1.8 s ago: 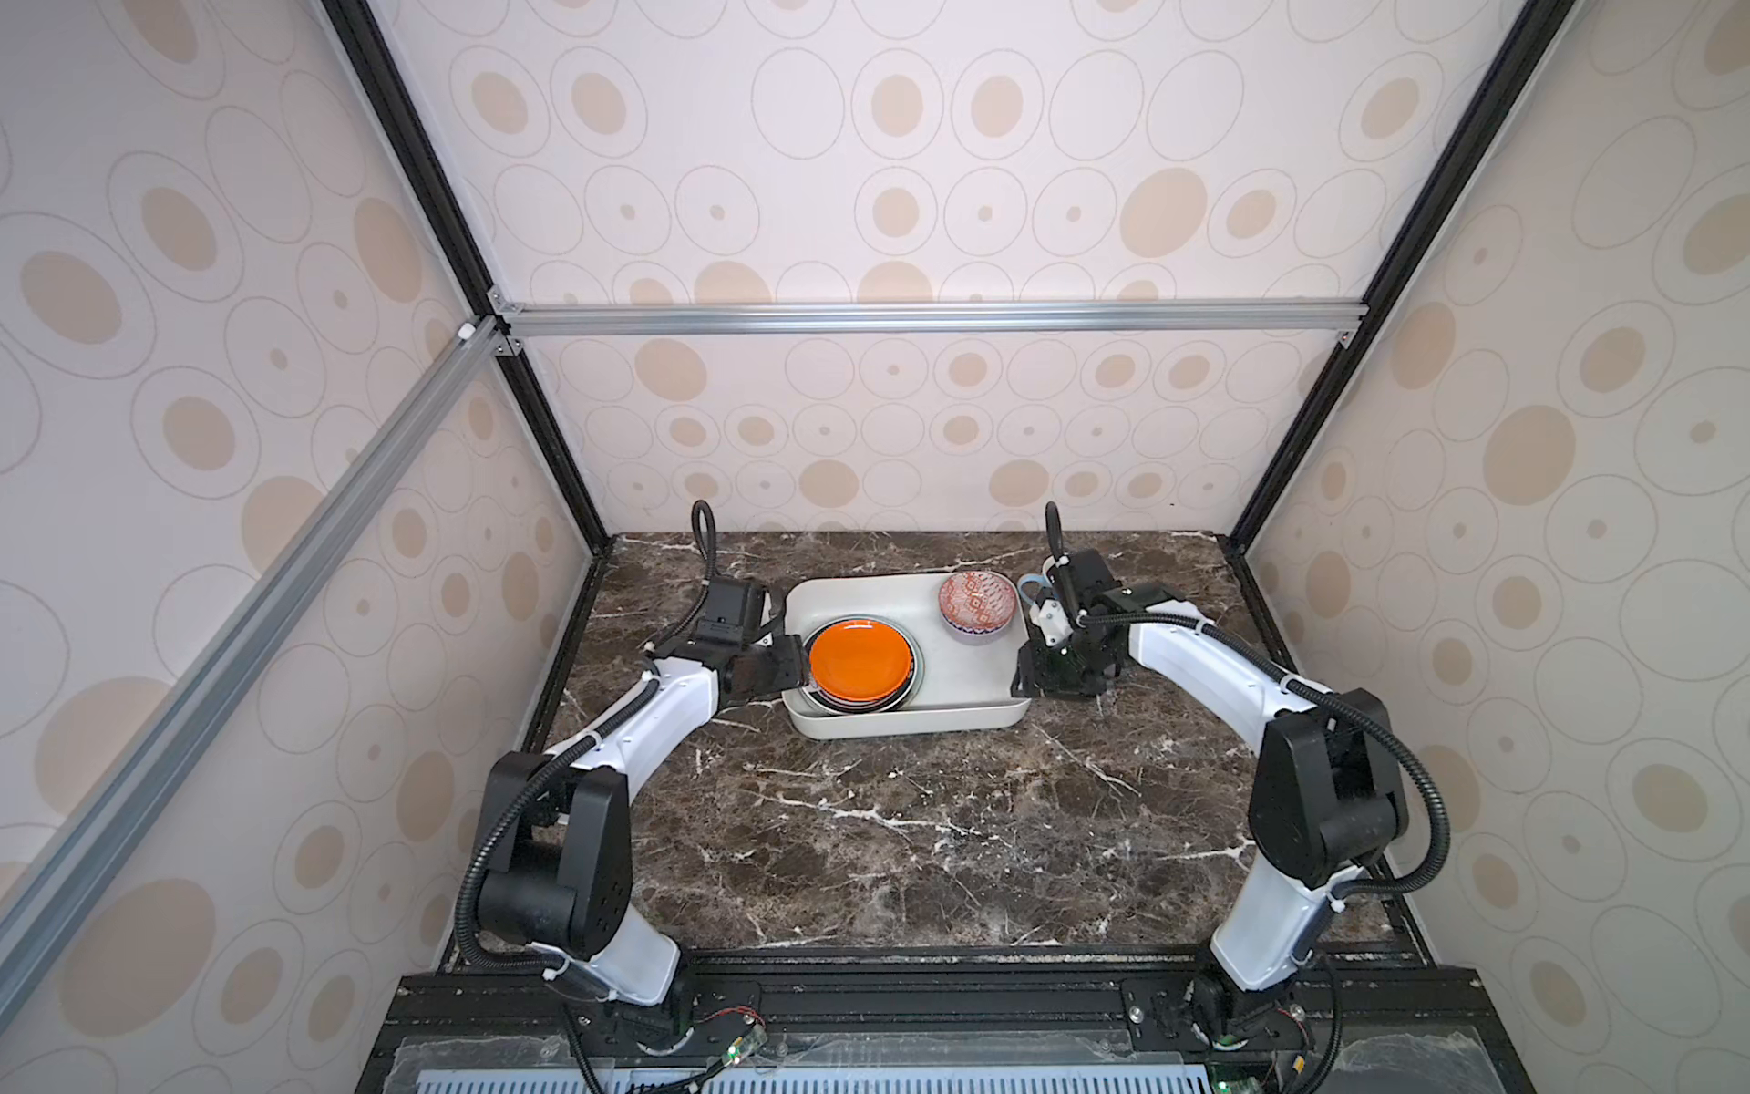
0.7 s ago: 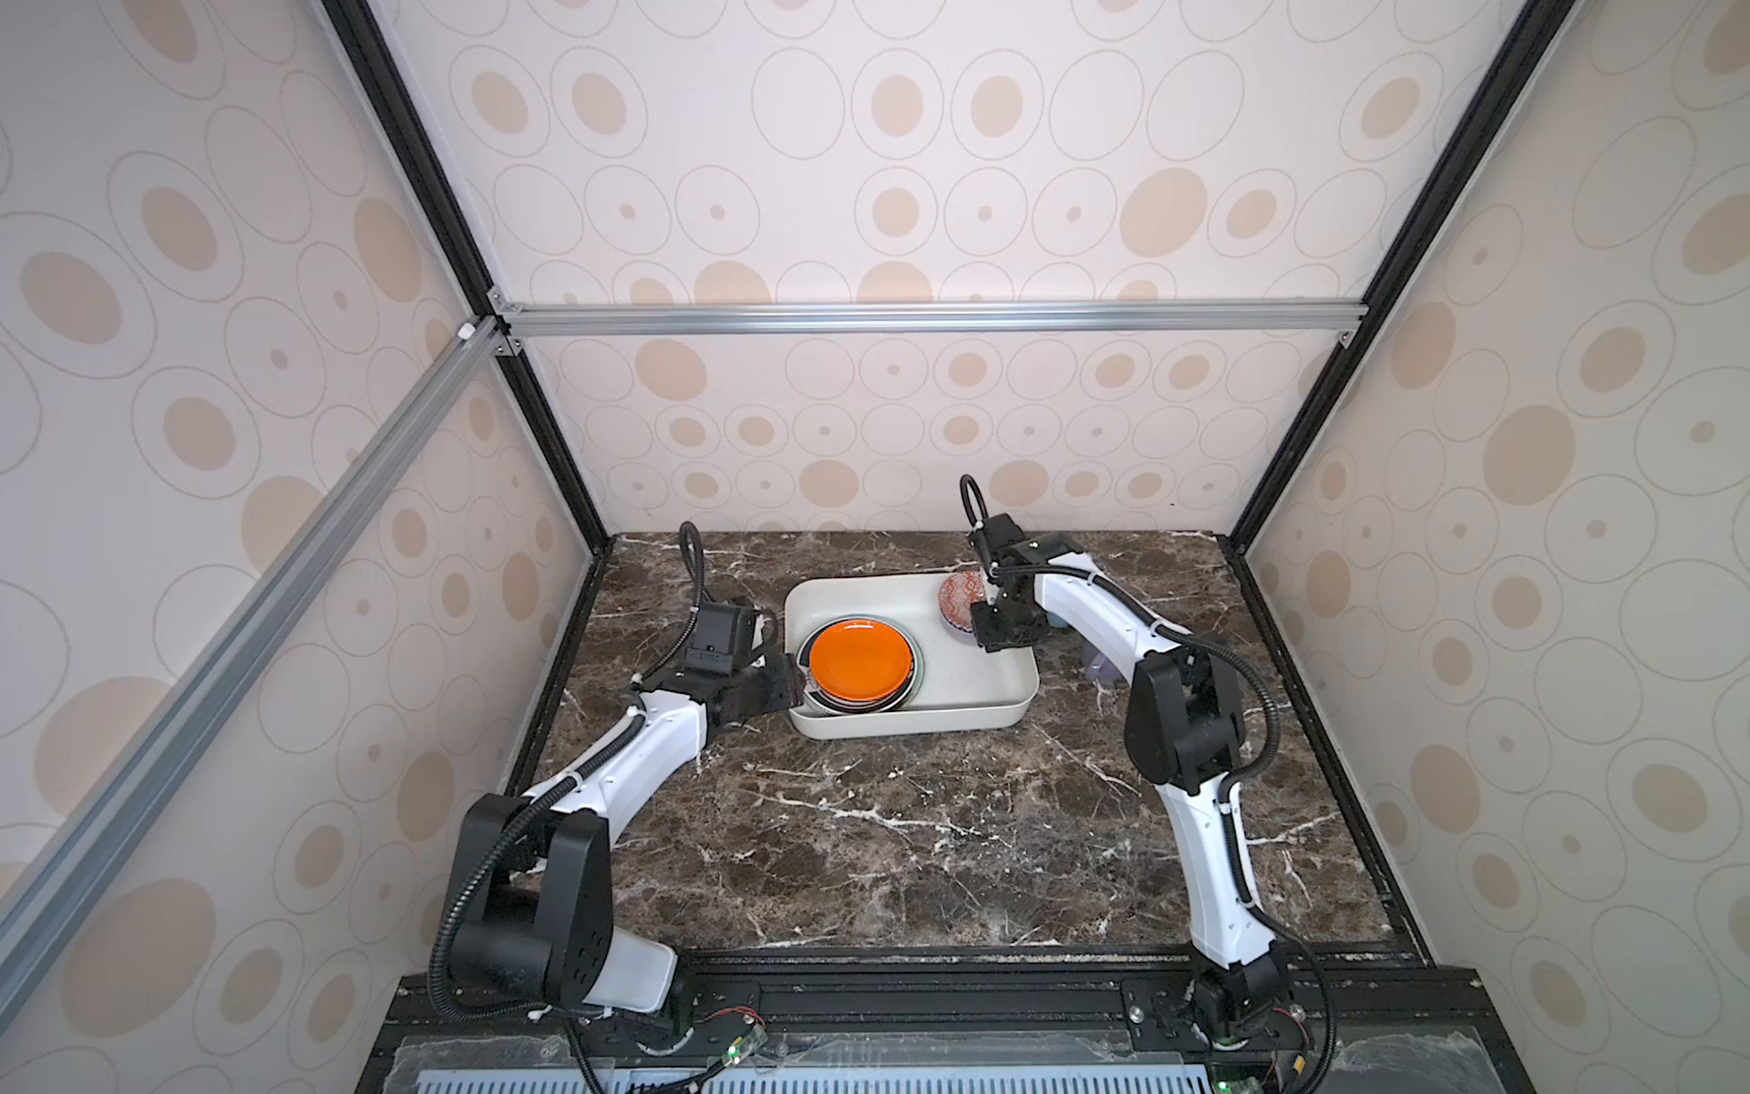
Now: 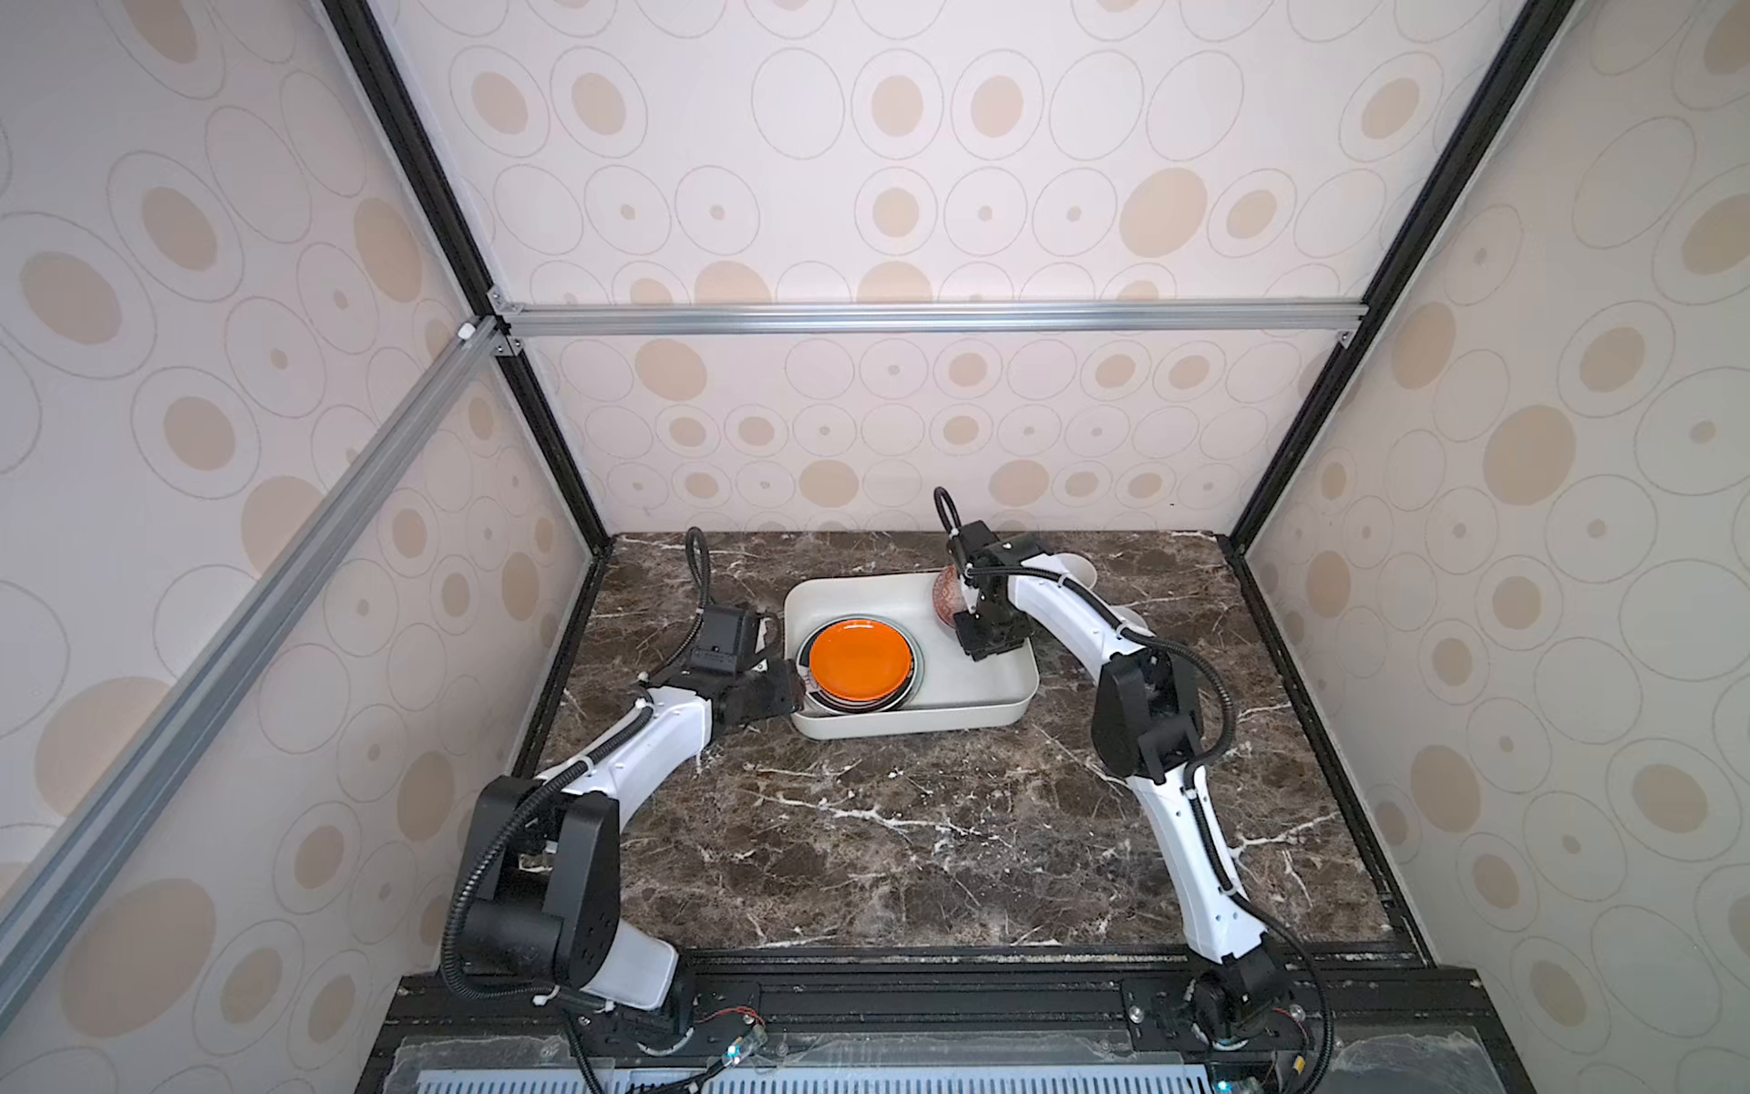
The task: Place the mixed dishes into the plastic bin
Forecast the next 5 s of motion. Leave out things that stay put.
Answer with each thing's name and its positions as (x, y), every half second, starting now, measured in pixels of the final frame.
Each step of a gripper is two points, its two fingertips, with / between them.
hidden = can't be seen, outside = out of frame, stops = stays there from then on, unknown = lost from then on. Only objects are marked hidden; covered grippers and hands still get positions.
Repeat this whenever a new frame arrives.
white plastic bin: (911, 654) (911, 654) (911, 654) (911, 654) (911, 654) (911, 656) (914, 675) (917, 697) stops
orange-topped stack of plates: (861, 665) (861, 665) (861, 665) (861, 665) (861, 665) (861, 667) (861, 683) (860, 705) (857, 719) stops
red patterned bowl: (971, 599) (971, 599) (971, 599) (971, 599) (971, 599) (971, 601) (971, 614) (973, 631) (975, 644) stops
robot's left gripper: (764, 695)/(801, 686) (767, 696)/(805, 687) (772, 694)/(816, 685) (784, 638)/(831, 631) (763, 616)/(808, 607) (764, 656)/(807, 648) (774, 679)/(809, 671) (774, 691)/(810, 682) (781, 702)/(809, 695) (786, 678)/(813, 672) (788, 663)/(815, 657)
robot's right gripper: (974, 650)/(993, 645) (982, 635)/(1009, 629) (1022, 659)/(1068, 652) (1039, 663)/(1085, 659) (1005, 645)/(1039, 646) (1014, 662)/(1041, 662) (1019, 695)/(1033, 695) (1046, 721)/(1047, 721) (1026, 752)/(1049, 752) (984, 684)/(1022, 686) (979, 668)/(1024, 674)

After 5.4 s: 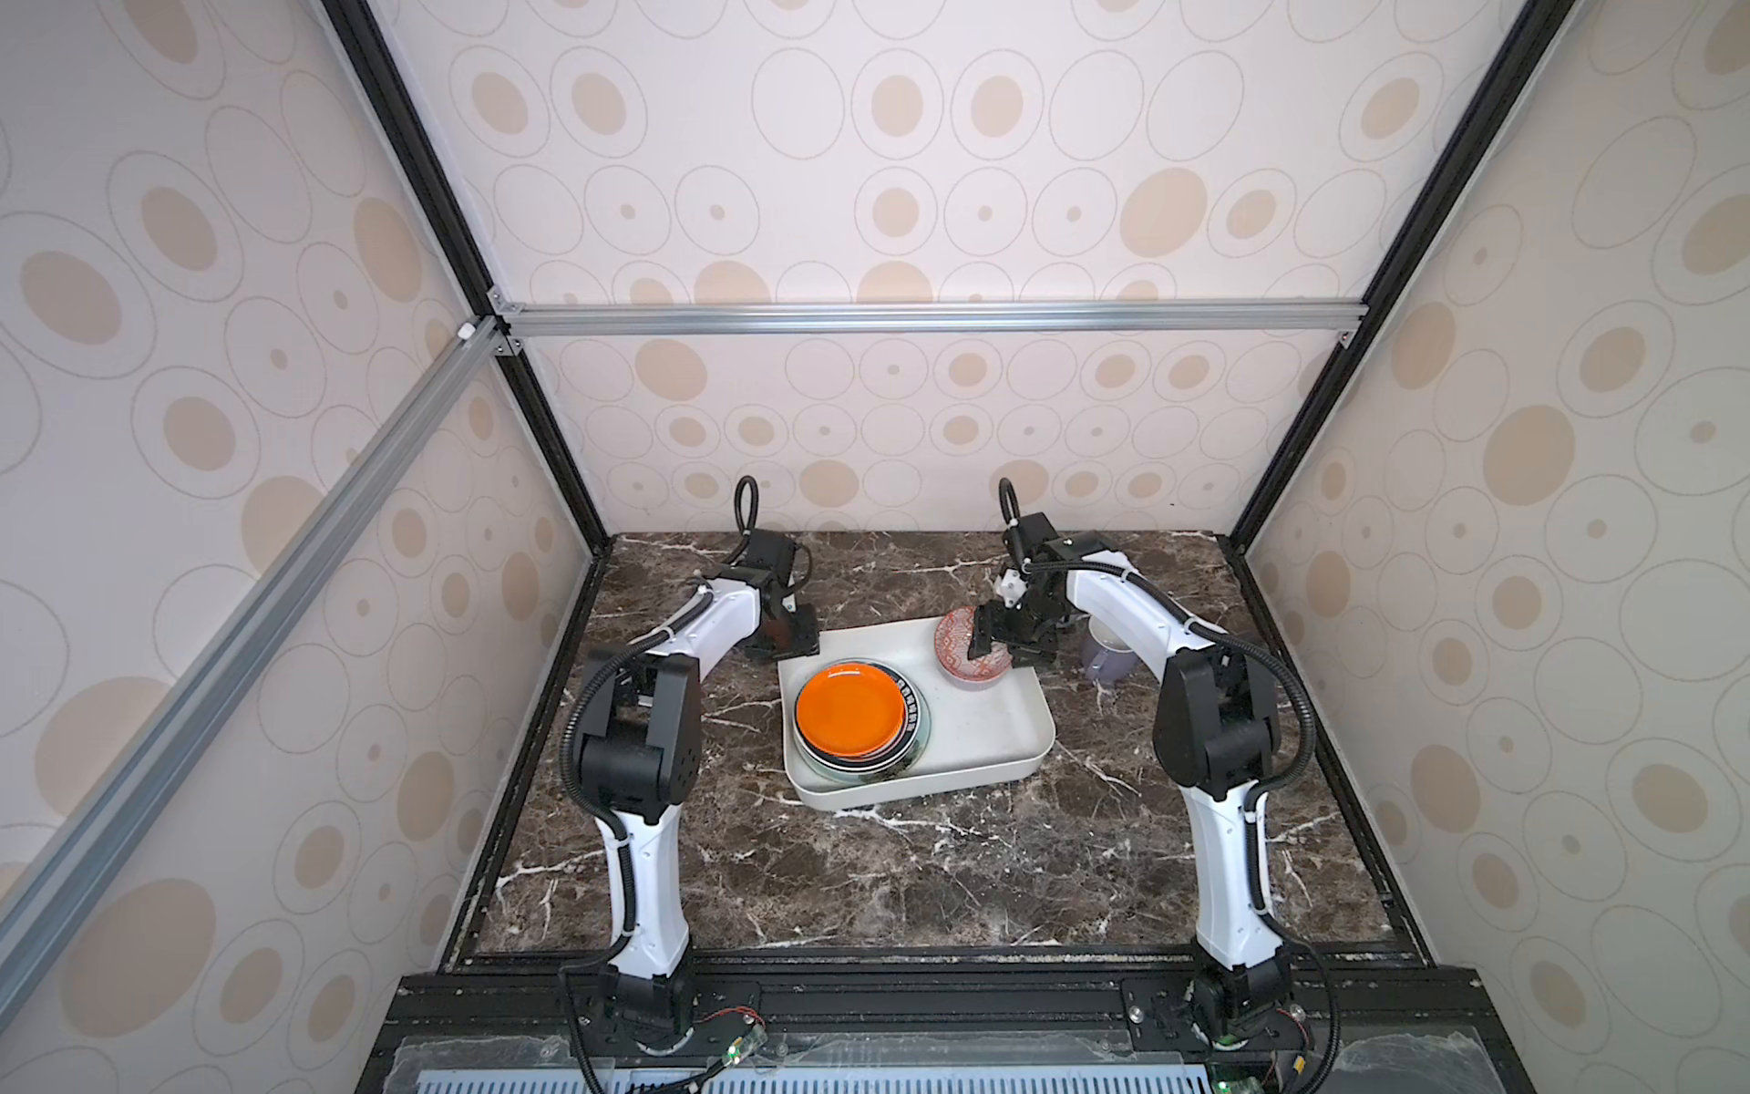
robot's left gripper: (790, 653)/(818, 647) (789, 650)/(818, 645) (788, 650)/(816, 645) (783, 648)/(816, 643) (787, 583)/(846, 576) (795, 575)/(855, 568) (788, 566)/(850, 560) (792, 570)/(853, 563) (795, 583)/(854, 576) stops
robot's right gripper: (969, 651)/(1010, 659) (959, 646)/(996, 655) (935, 643)/(971, 651) (964, 620)/(1006, 626) (1112, 624)/(1155, 637) (1117, 639)/(1149, 651) (1126, 639)/(1139, 645) (1125, 643)/(1132, 646) (1125, 632)/(1136, 636) (1121, 633)/(1143, 642) (1120, 648)/(1123, 649)

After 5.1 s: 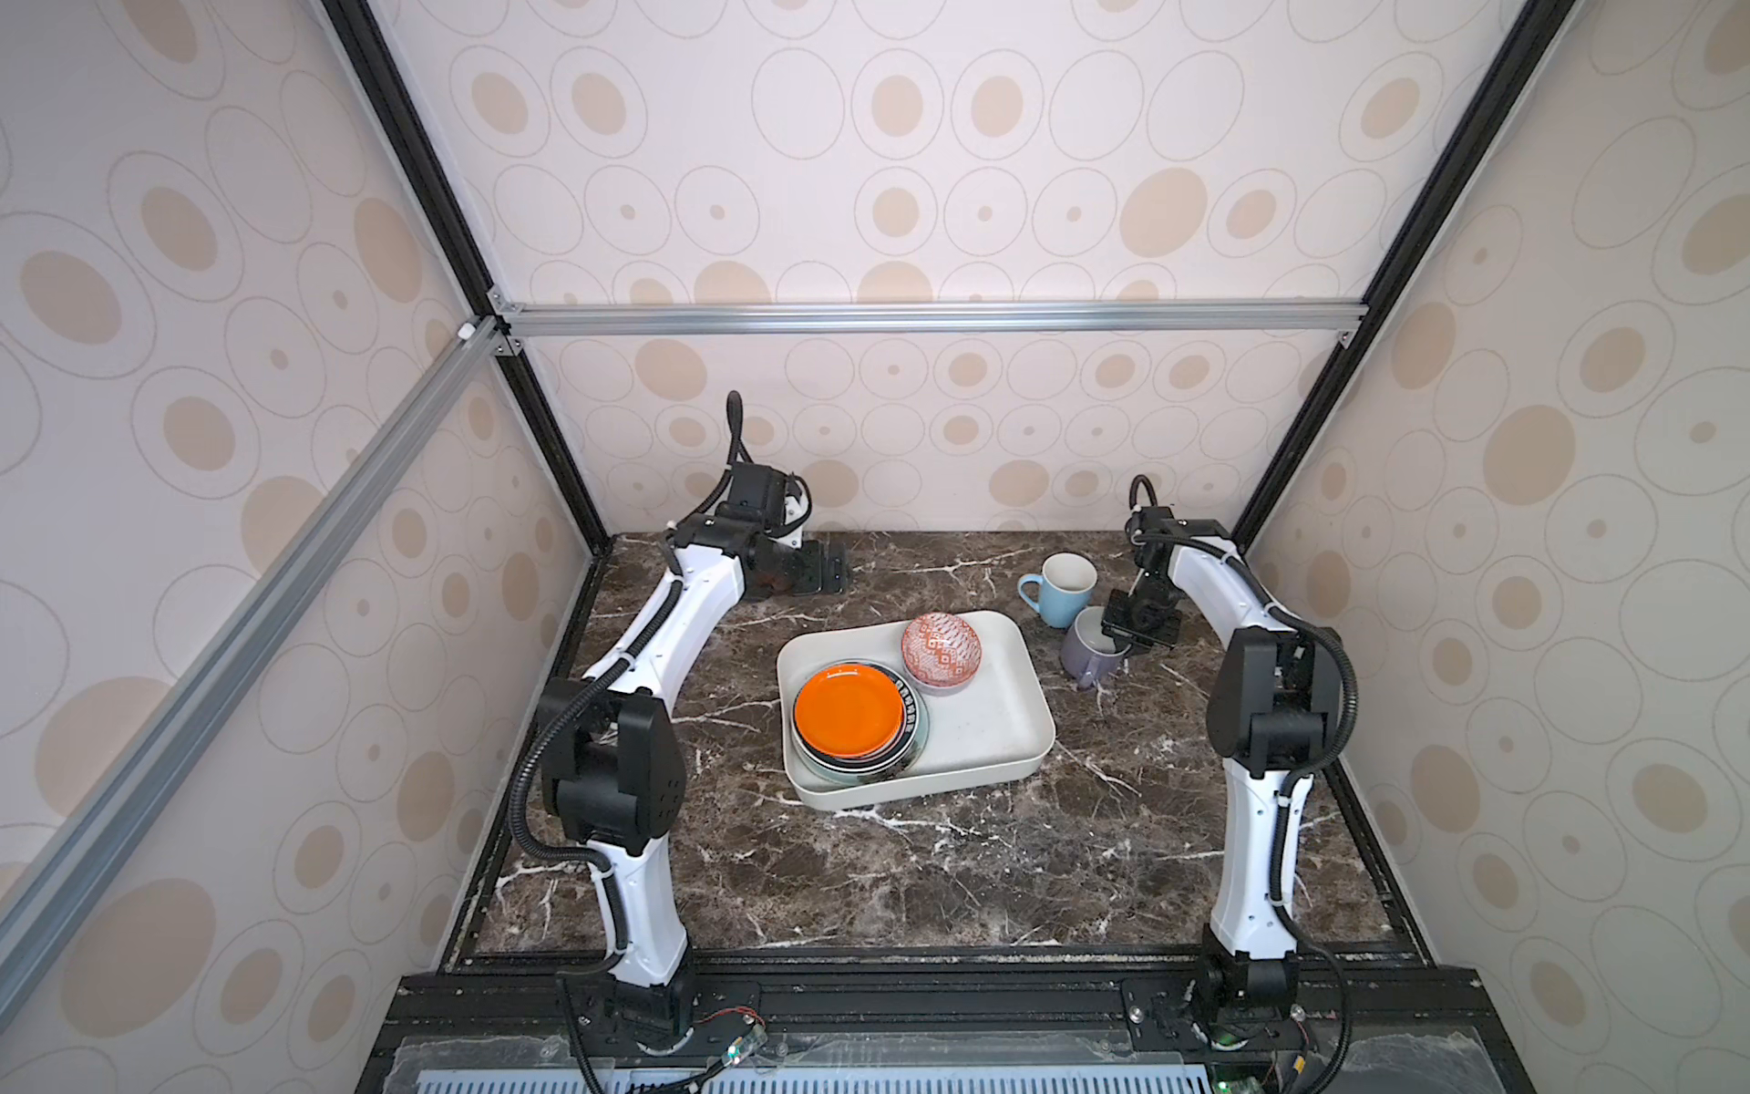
purple mug: (1094, 645) (1080, 626) (1047, 650) (1013, 674) (1006, 678) (1007, 680) (1006, 690) stops
robot's left gripper: (790, 583)/(851, 578) (793, 580)/(854, 577) (801, 586)/(859, 584) (801, 605)/(858, 603) (800, 604)/(857, 602) (796, 604)/(854, 603) (796, 596)/(854, 595) (796, 597)/(854, 596) (790, 607)/(848, 606) (764, 609)/(824, 606) (763, 616)/(822, 613)
robot's right gripper: (1120, 647)/(1124, 648) (1111, 629)/(1114, 630) (1046, 632)/(1049, 633) (1027, 665)/(1031, 665) (1032, 672)/(1036, 673) (1031, 677)/(1034, 677) (1025, 684)/(1032, 684) (1006, 692)/(1034, 692) (1009, 654)/(1039, 653) (951, 725)/(978, 723) (975, 727)/(1002, 726)

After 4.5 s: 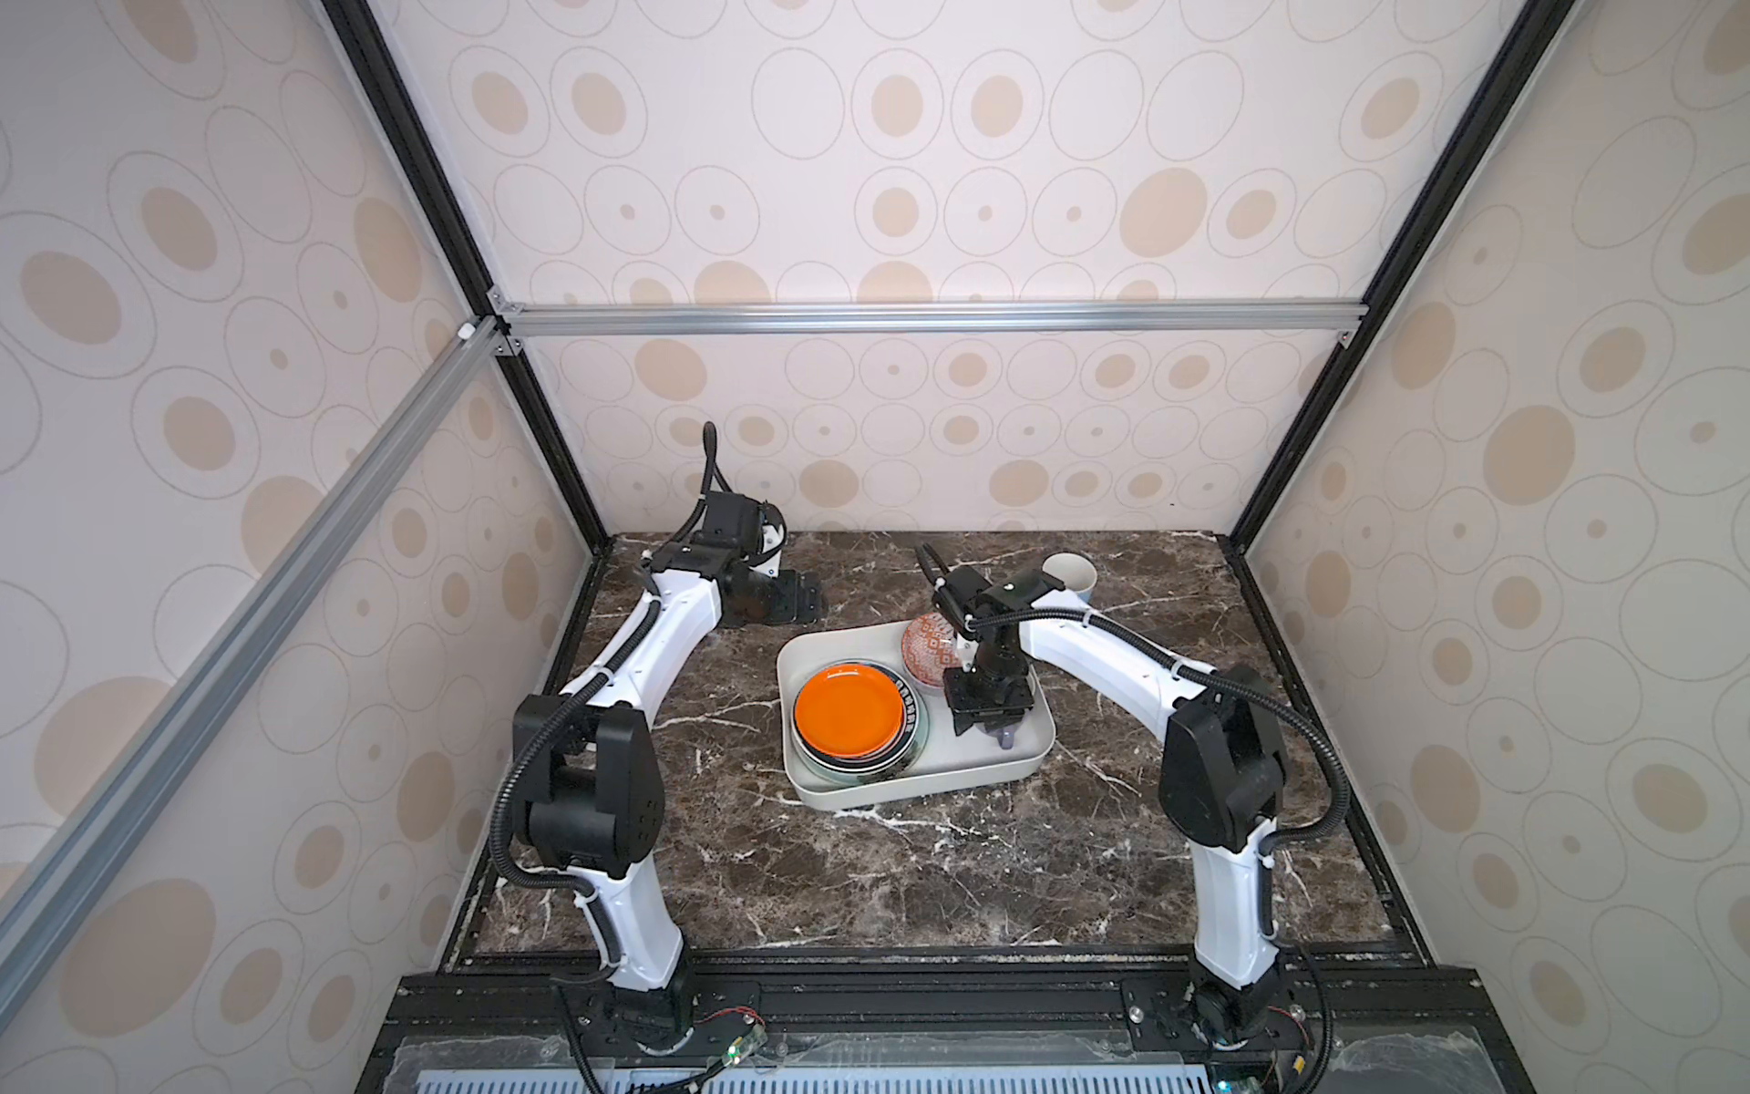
robot's left gripper: (764, 610)/(823, 607) (763, 617)/(822, 614) (763, 620)/(822, 617) (766, 604)/(826, 600) (846, 532)/(904, 532) (876, 560)/(935, 573) (893, 579)/(950, 598) (926, 567)/(979, 596) (911, 586)/(965, 617) (896, 585)/(950, 619) (866, 586)/(922, 620)
robot's right gripper: (953, 728)/(980, 726) (976, 726)/(1004, 725) (986, 718)/(1015, 717) (1039, 615)/(1081, 622) (1080, 580)/(1119, 595) (1083, 560)/(1117, 577) (1069, 574)/(1100, 589) (1071, 583)/(1092, 594) (1078, 590)/(1084, 593) (1083, 595)/(1087, 597) (1091, 569)/(1095, 570)

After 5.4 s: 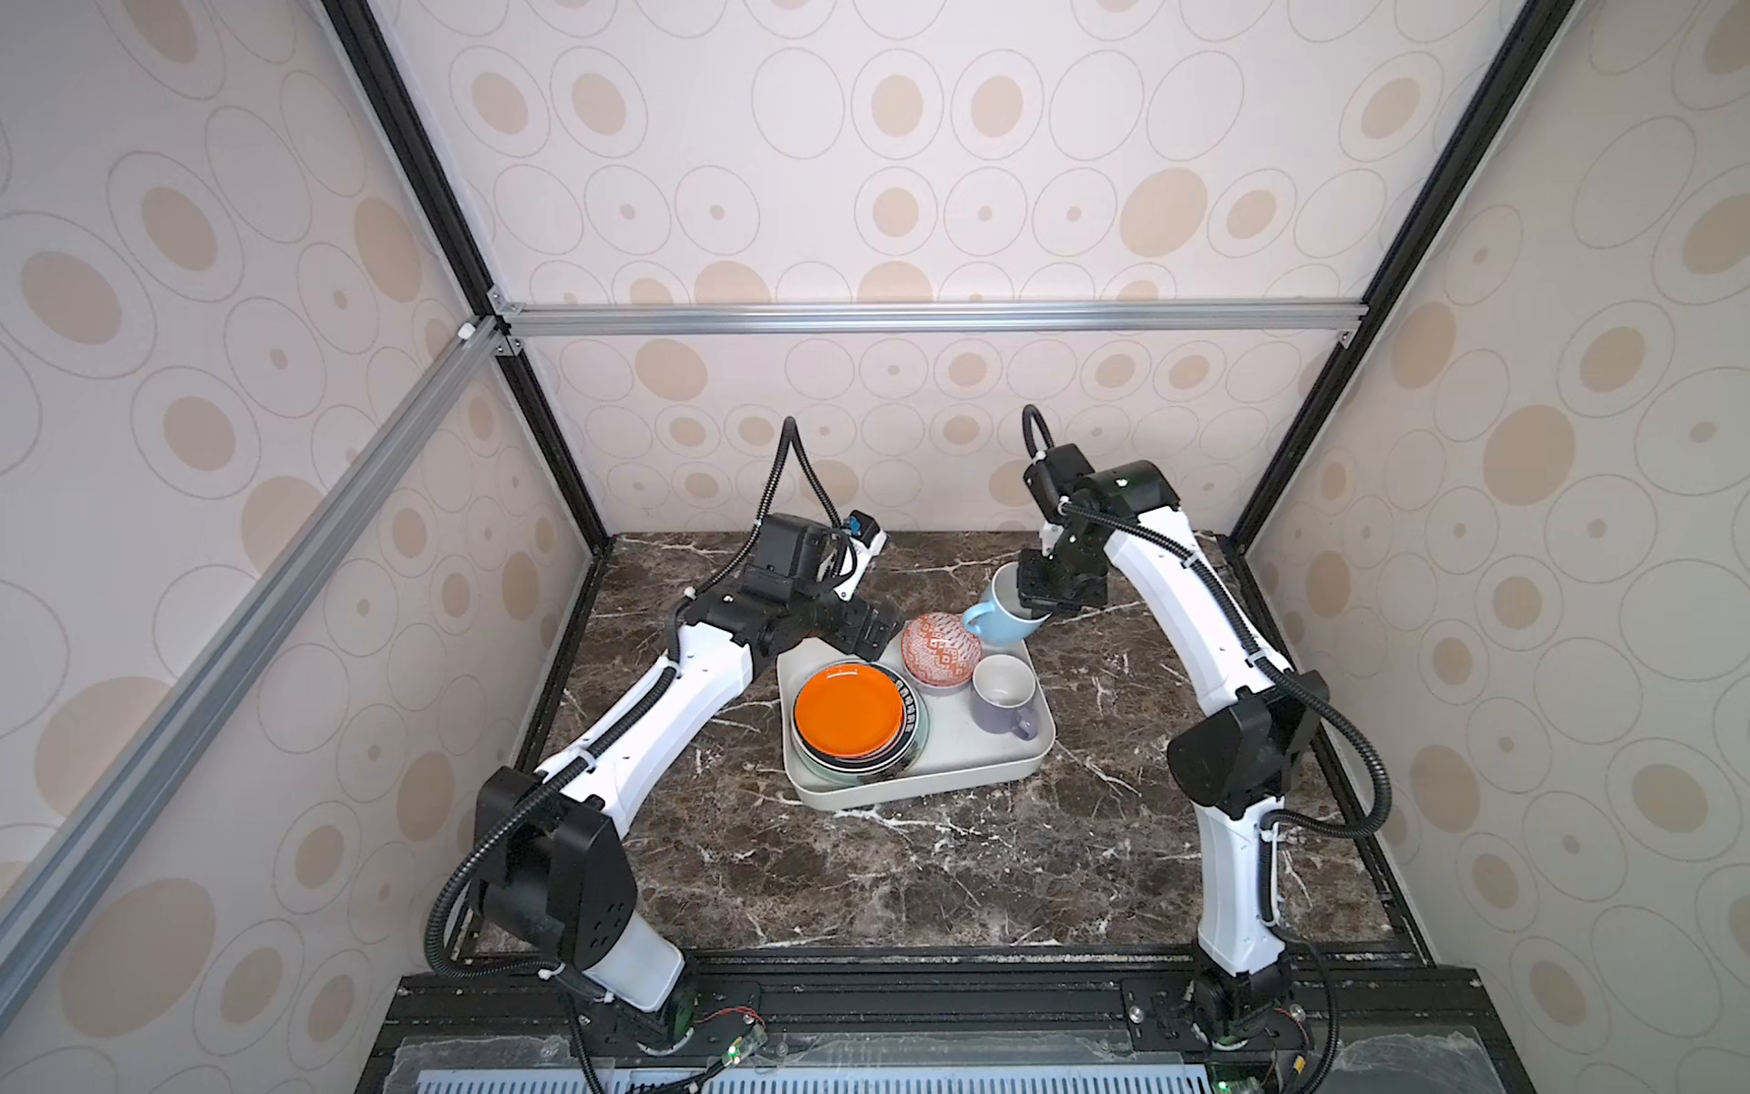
light blue mug: (1006, 604) (973, 658) (960, 706) (960, 724) stops
robot's left gripper: (843, 590)/(901, 623) (830, 605)/(889, 638) (823, 610)/(883, 643) (820, 609)/(880, 641) (816, 607)/(876, 638) (813, 609)/(874, 639) (814, 607)/(875, 636) (814, 606)/(874, 634) (812, 606)/(873, 634) (815, 606)/(874, 633) (775, 591)/(837, 610)
robot's right gripper: (1035, 609)/(1040, 610) (996, 662)/(1001, 662) (982, 704)/(987, 704) (983, 726)/(987, 726) (986, 735)/(990, 734) (978, 746)/(1003, 744) (986, 723)/(999, 722) (986, 728)/(989, 727) (976, 732)/(990, 731) (975, 702)/(987, 701) (972, 682)/(1003, 682)

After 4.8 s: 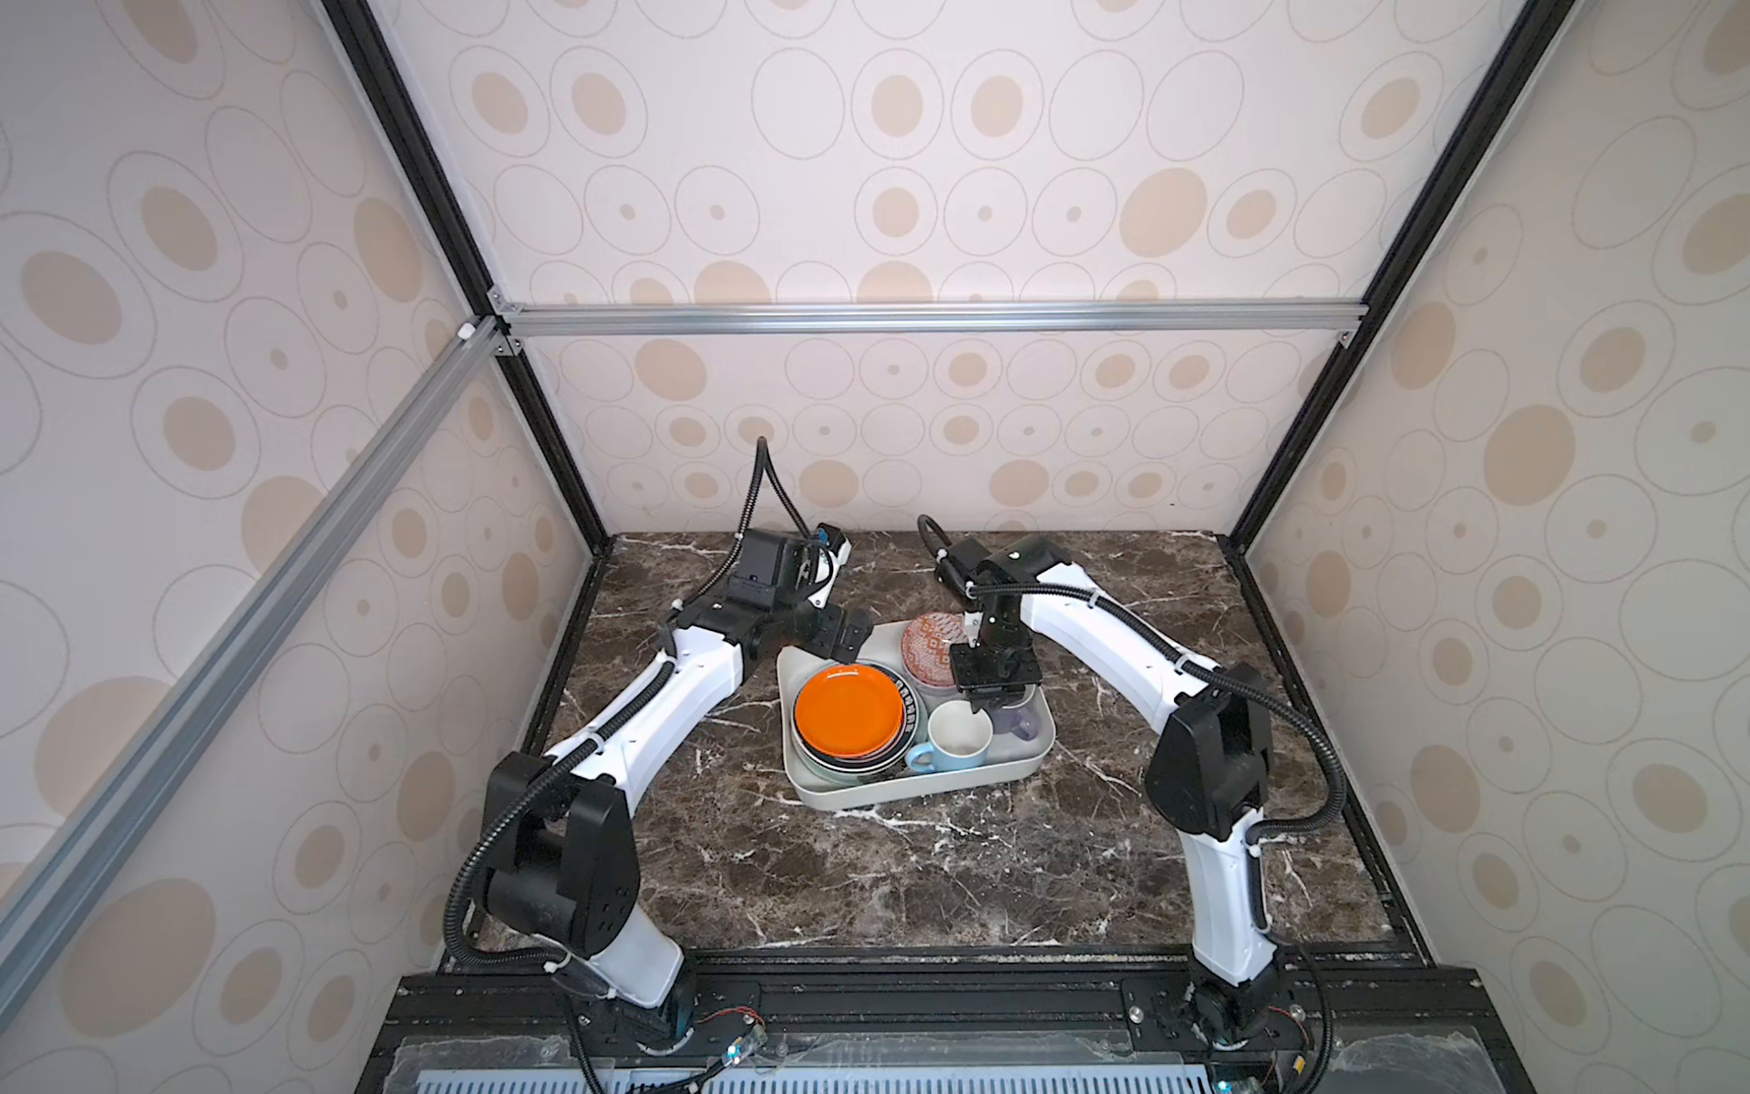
robot's left gripper: (807, 602)/(867, 627) (728, 576)/(794, 582) (690, 612)/(754, 598) (718, 629)/(766, 616) (766, 657)/(810, 651) (777, 670)/(807, 666) (784, 654)/(811, 651) (794, 626)/(820, 624) (792, 623)/(823, 621) (753, 591)/(816, 586) (634, 639)/(709, 628)
robot's right gripper: (971, 706)/(986, 705) (1037, 642)/(1084, 651) (1051, 604)/(1109, 622) (1052, 613)/(1110, 632) (1059, 637)/(1118, 658) (1069, 649)/(1130, 669) (1070, 651)/(1131, 671) (1067, 648)/(1128, 667) (1069, 639)/(1131, 656) (1072, 634)/(1135, 648) (1113, 631)/(1180, 637)

